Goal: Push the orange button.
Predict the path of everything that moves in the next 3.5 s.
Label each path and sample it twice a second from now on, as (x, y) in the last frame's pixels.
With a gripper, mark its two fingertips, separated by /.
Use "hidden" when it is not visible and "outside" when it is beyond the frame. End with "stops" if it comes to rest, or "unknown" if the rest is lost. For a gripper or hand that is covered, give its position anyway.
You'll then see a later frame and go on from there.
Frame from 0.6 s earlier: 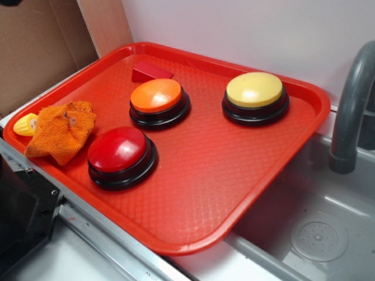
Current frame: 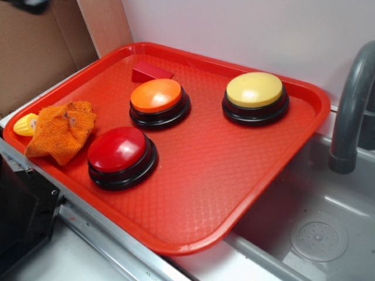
robot's right gripper: (9, 7)/(38, 17) (96, 33)/(124, 44) (129, 73)/(160, 85) (144, 86)/(172, 99) (125, 73)/(153, 87) (100, 54)/(132, 66) (98, 41)/(130, 54) (91, 30)/(123, 44)

